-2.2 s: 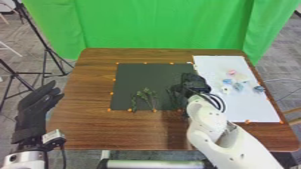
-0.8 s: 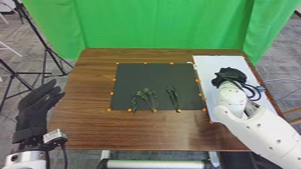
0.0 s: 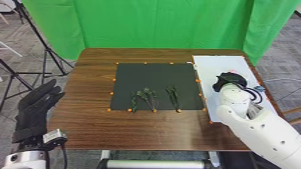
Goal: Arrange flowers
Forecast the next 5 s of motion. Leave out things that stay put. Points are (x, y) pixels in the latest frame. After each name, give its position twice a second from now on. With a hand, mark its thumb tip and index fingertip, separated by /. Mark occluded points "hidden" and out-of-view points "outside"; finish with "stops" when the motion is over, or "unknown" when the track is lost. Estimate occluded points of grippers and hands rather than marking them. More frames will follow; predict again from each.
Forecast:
left hand: (49, 96)/(55, 80) (50, 95)/(56, 79) (50, 95)/(56, 79) (50, 96)/(56, 80) (47, 95)/(52, 79) (41, 96)/(47, 80) (42, 96)/(47, 80) (46, 93)/(52, 77) (51, 89)/(56, 74) (53, 88)/(59, 72) (55, 87)/(61, 72)
right hand: (219, 91)/(214, 88) (222, 92)/(218, 89) (225, 91)/(222, 88) (223, 85)/(220, 82) (208, 76)/(205, 72) (179, 72)/(176, 68) (148, 78)/(145, 74) (131, 89)/(128, 86) (123, 98)/(121, 94) (124, 101)/(121, 98) (124, 101)/(120, 99)

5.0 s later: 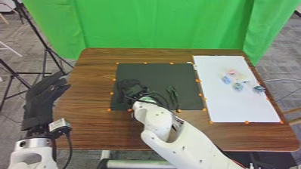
left hand: (55, 87)/(61, 72) (56, 87)/(63, 72) (55, 89)/(63, 75) (51, 92)/(58, 77) (47, 95)/(53, 79) (45, 98)/(50, 81) (47, 99)/(53, 82) (49, 98)/(54, 82) stops
right hand: (124, 101)/(120, 99) (124, 102)/(119, 99) (123, 102)/(114, 99) (158, 91)/(149, 88) (192, 80)/(183, 77) (222, 73)/(213, 70) (229, 83)/(223, 80) (234, 75)/(228, 71) (245, 84)/(239, 80) (241, 91)/(236, 88) (240, 90)/(235, 88)

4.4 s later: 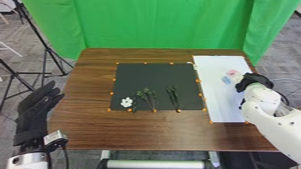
light blue flower: hidden hidden hidden hidden hidden (232, 75) (210, 65) (176, 65) (157, 72) (137, 79) (128, 86)
left hand: (49, 98)/(55, 81) (50, 97)/(55, 81) (51, 97)/(56, 80) (51, 96)/(57, 80) (51, 97)/(57, 81) (50, 97)/(56, 81) (49, 97)/(55, 81) (47, 96)/(53, 79) (49, 93)/(55, 77) (51, 91)/(57, 75) (52, 89)/(59, 73)
right hand: (242, 91)/(237, 88) (240, 90)/(235, 88) (238, 90)/(234, 87) (238, 89)/(235, 86) (239, 87)/(237, 84) (233, 79)/(231, 76) (212, 69)/(209, 65) (179, 70)/(176, 65) (159, 77)/(157, 72) (139, 83)/(137, 79) (131, 90)/(128, 85)

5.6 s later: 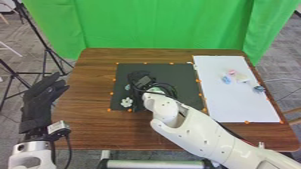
light blue flower: (130, 87) (131, 88) (132, 91) hidden (133, 92) stops
left hand: (53, 88)/(59, 72) (53, 88)/(60, 72) (54, 87)/(60, 72) (54, 87)/(60, 72) (53, 89)/(60, 73) (47, 93)/(53, 77) (46, 95)/(51, 79) (47, 97)/(52, 80) (48, 97)/(54, 81) (50, 98)/(54, 82) (51, 99)/(56, 83)
right hand: (132, 91)/(130, 86) (133, 91)/(131, 87) (134, 93)/(131, 89) (134, 94)/(128, 89) (133, 88)/(126, 81) (135, 81)/(126, 78) (172, 73)/(163, 70) (203, 71)/(194, 68) (230, 72)/(222, 68) (245, 79)/(239, 75) (256, 86)/(250, 83)

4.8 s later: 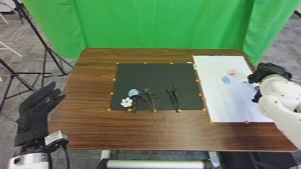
left hand: (50, 99)/(55, 82) (52, 99)/(57, 83) (53, 99)/(58, 83) (53, 98)/(58, 82) (53, 98)/(58, 82) (54, 98)/(58, 82) (53, 98)/(58, 82) (52, 99)/(57, 83) (51, 98)/(56, 82) (52, 96)/(58, 81) (54, 94)/(60, 78)
right hand: (255, 83)/(249, 79) (257, 88)/(251, 85) (258, 91)/(253, 88) (257, 94)/(252, 91) (255, 94)/(251, 91) (254, 93)/(252, 91) (233, 81)/(230, 77) (208, 71)/(205, 67) (172, 74)/(169, 70) (152, 84)/(150, 80) (144, 87)/(141, 84)

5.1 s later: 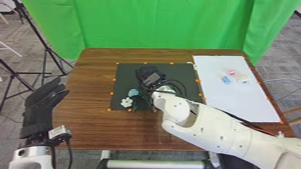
left hand: (55, 93)/(60, 78) (56, 92)/(62, 77) (57, 92)/(63, 77) (57, 92)/(63, 77) (57, 94)/(62, 79) (55, 97)/(60, 82) (52, 100)/(57, 84) (53, 100)/(58, 84) (55, 100)/(60, 84) stops
right hand: (142, 88)/(140, 84) (145, 91)/(142, 88) (144, 91)/(141, 87) (144, 91)/(140, 86) (143, 87)/(136, 83) (142, 82)/(134, 79) (182, 69)/(174, 66) (218, 68)/(210, 65) (235, 71)/(228, 67) (228, 78)/(222, 74) (225, 82)/(219, 79)

